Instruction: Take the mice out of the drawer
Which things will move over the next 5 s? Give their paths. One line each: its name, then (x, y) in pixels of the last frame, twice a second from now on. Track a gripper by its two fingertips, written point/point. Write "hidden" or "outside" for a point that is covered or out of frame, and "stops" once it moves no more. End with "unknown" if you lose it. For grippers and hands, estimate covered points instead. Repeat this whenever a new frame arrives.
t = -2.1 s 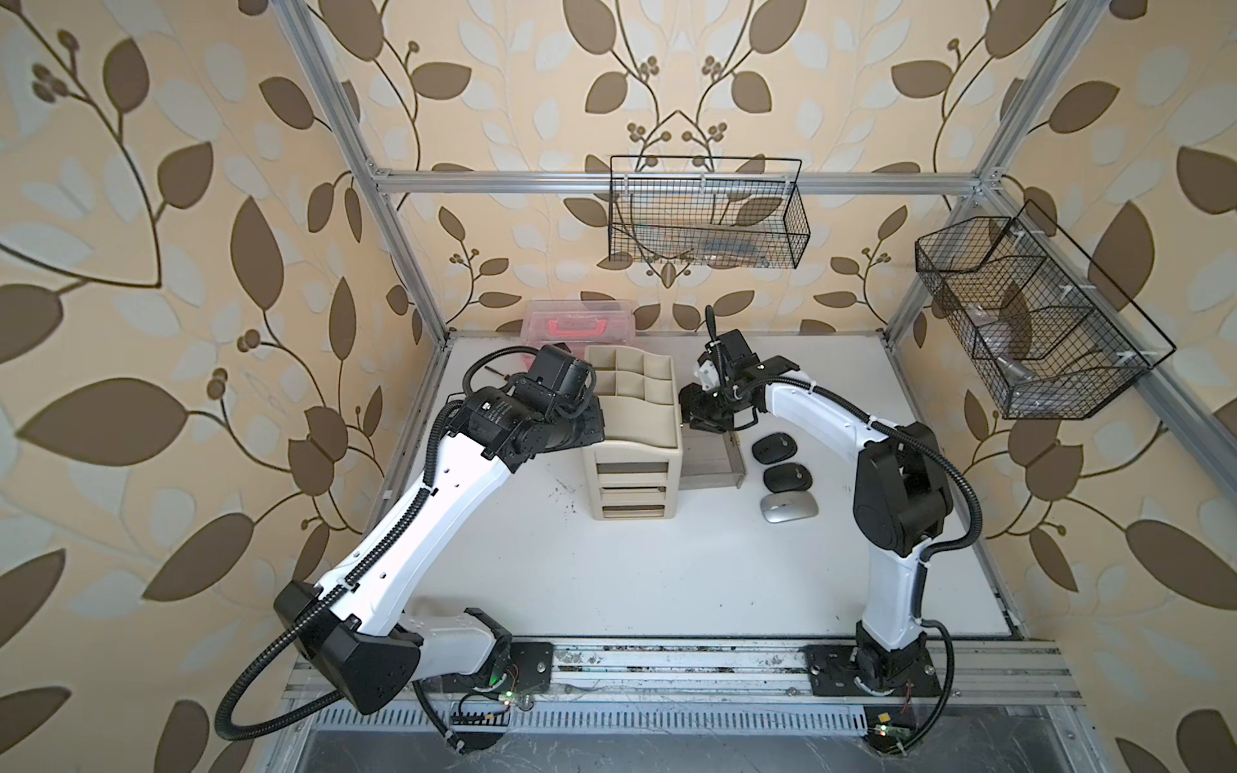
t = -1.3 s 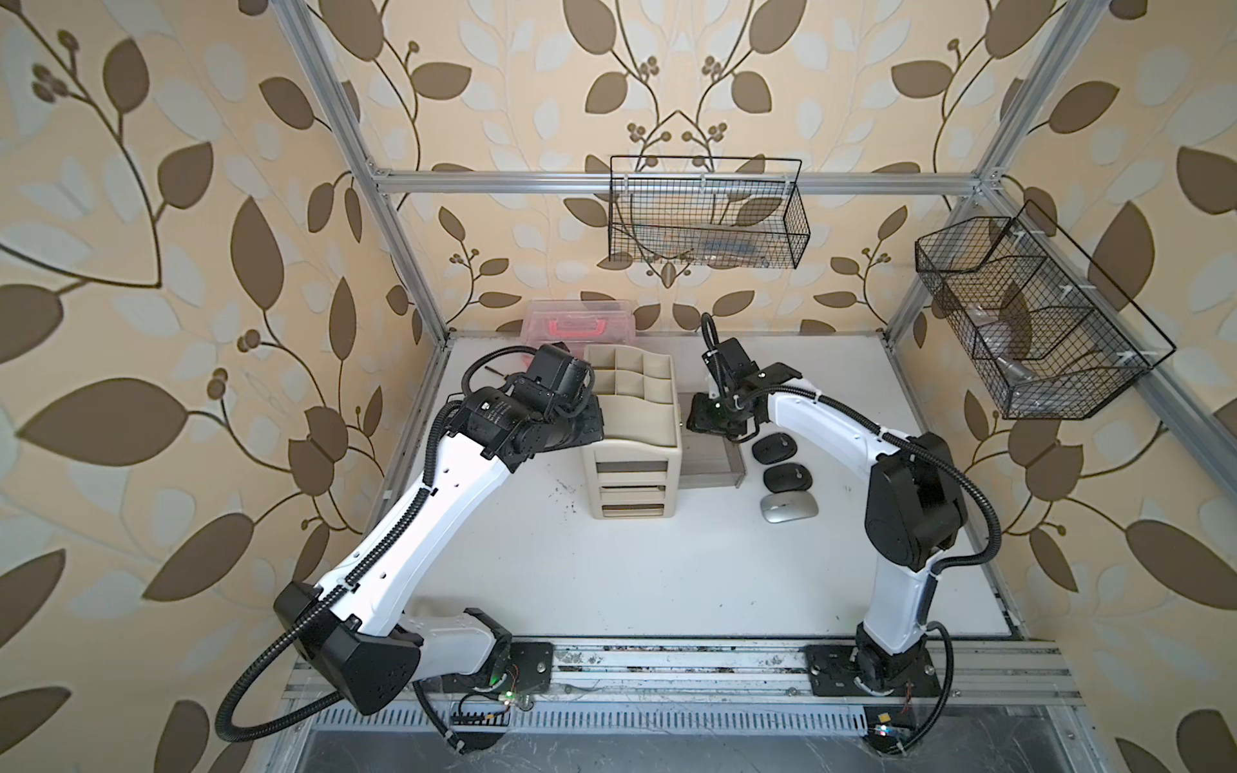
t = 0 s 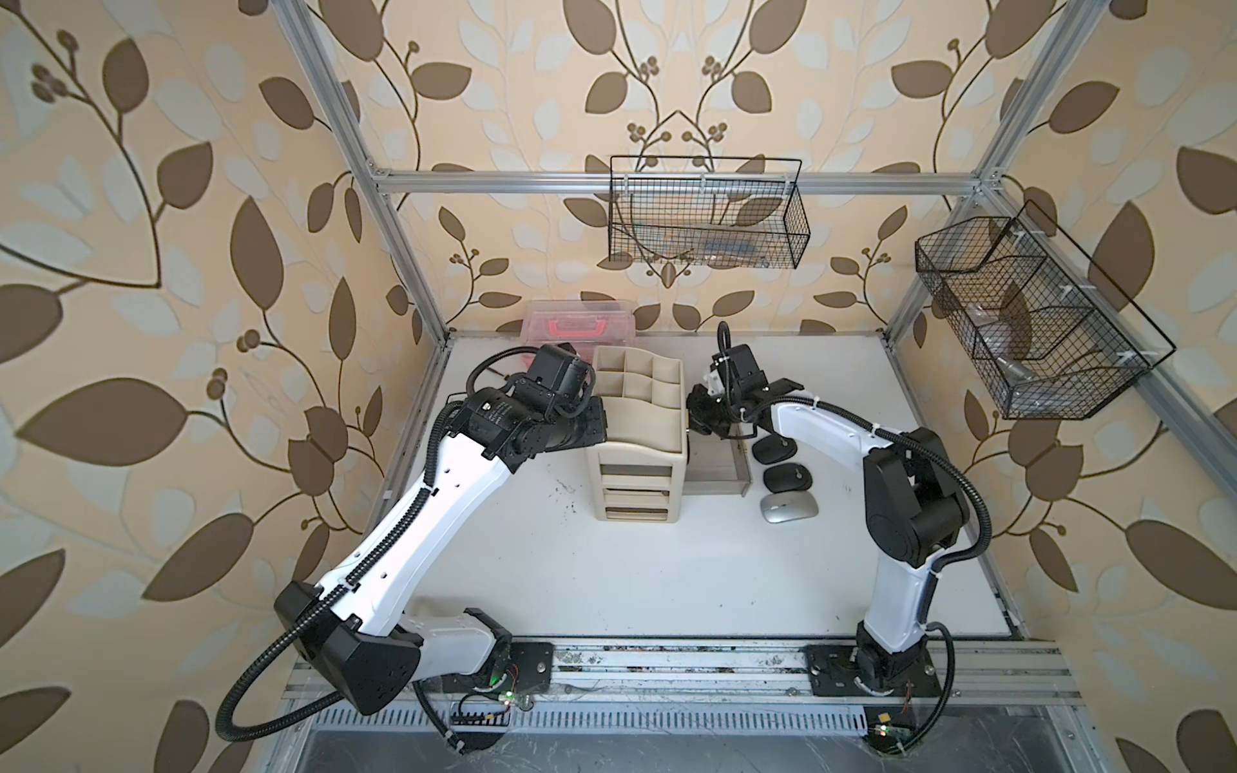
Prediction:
robot's right gripper: (674, 419)/(677, 421) (694, 432)/(698, 434) (674, 432)/(678, 435) (684, 443)/(687, 444) (696, 444)/(710, 449) (677, 454)/(700, 460) (691, 451)/(718, 456) (684, 445)/(717, 460) stops

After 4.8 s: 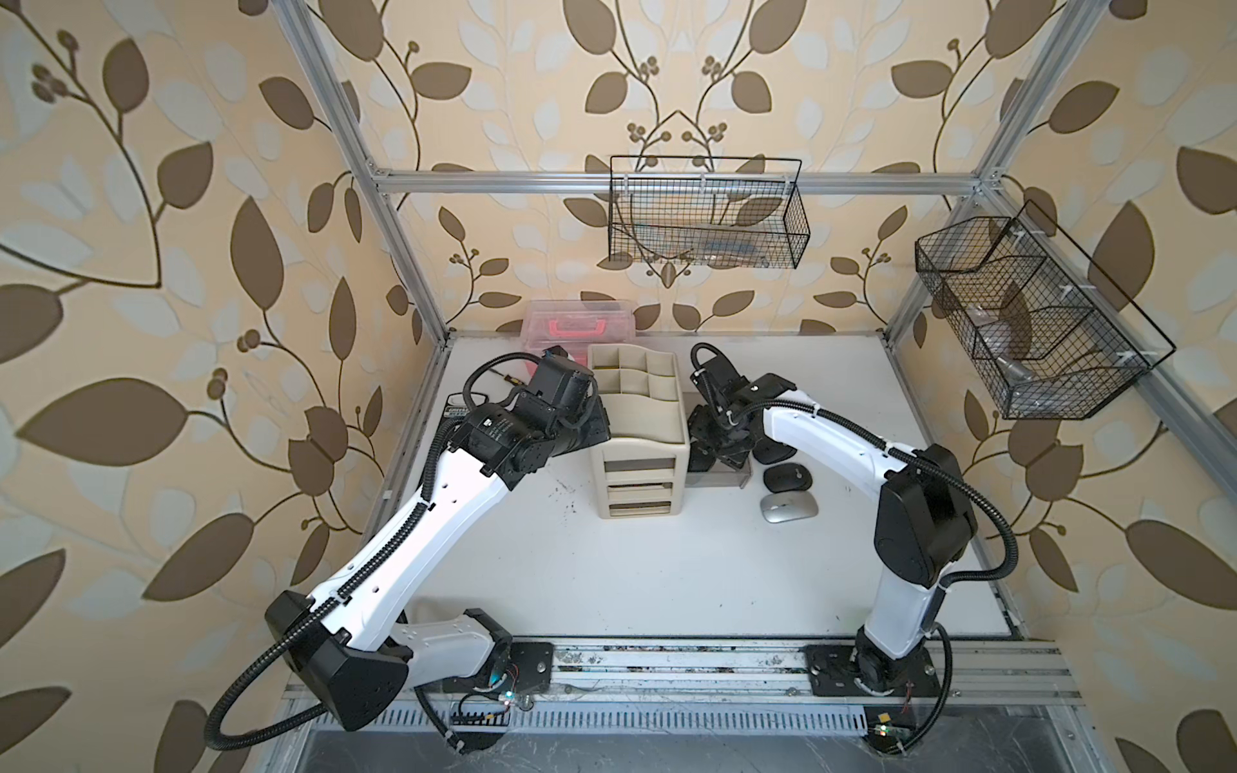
dark gray computer mouse: (700, 452) (699, 452) (699, 452) (700, 452) (700, 451) (700, 449) (700, 448) (700, 448) (704, 446) (726, 417) (752, 398)
robot's right gripper: (687, 439)/(720, 460) (688, 443)/(715, 461) (690, 439)/(712, 454) (694, 430)/(719, 446) (686, 438)/(716, 454) (687, 442)/(715, 455) (688, 441)/(719, 455) (688, 441)/(713, 452) (693, 433)/(717, 446) (709, 399)/(732, 414) (761, 372)/(778, 392)

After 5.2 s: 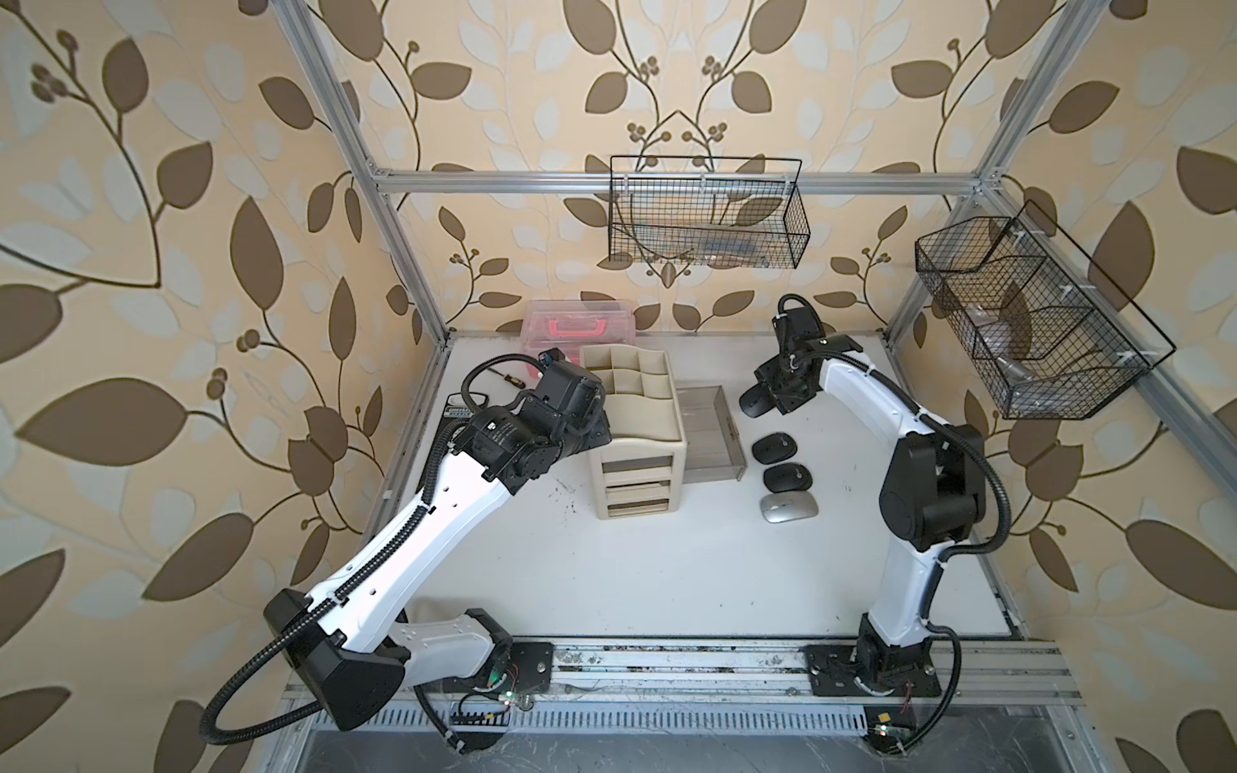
translucent gray drawer: (702, 433) (702, 437) (702, 437) (698, 441) (667, 443) hidden hidden hidden hidden hidden hidden
dark gray computer mouse: (760, 398) (761, 423) stops
robot's right gripper: (762, 382)/(777, 403) (766, 410)/(778, 430) (767, 385)/(786, 414) (748, 417)/(775, 437) (695, 435)/(720, 447) (716, 441)/(735, 453) (708, 430)/(714, 440) (689, 427)/(692, 436) (692, 423)/(693, 426) (730, 418)/(730, 421) (744, 425)/(747, 433)

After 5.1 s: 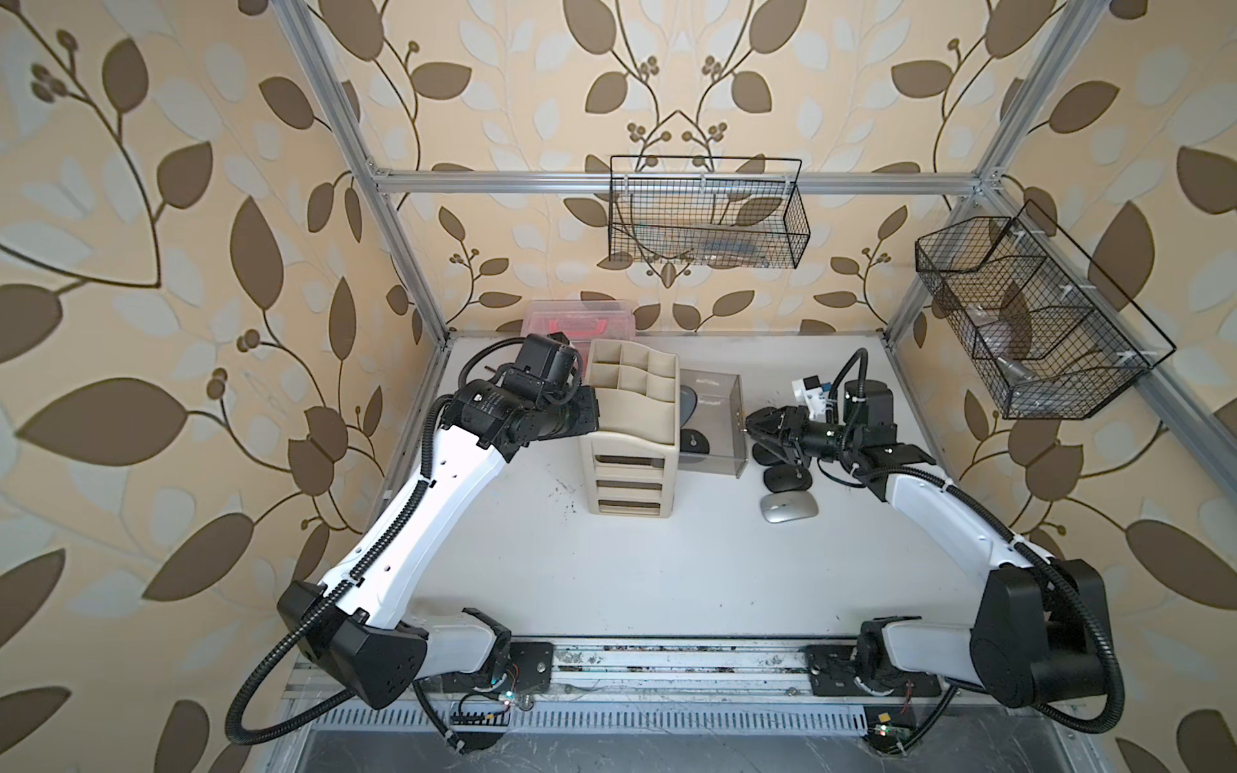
robot's right gripper: (746, 423)/(752, 434) (711, 382)/(728, 388) (683, 401)/(706, 414) (680, 396)/(702, 408) (694, 395)/(724, 412) (678, 394)/(710, 413) (691, 393)/(720, 410) (679, 394)/(713, 417) (682, 394)/(712, 414) (685, 397)/(719, 418) (683, 397)/(709, 413)

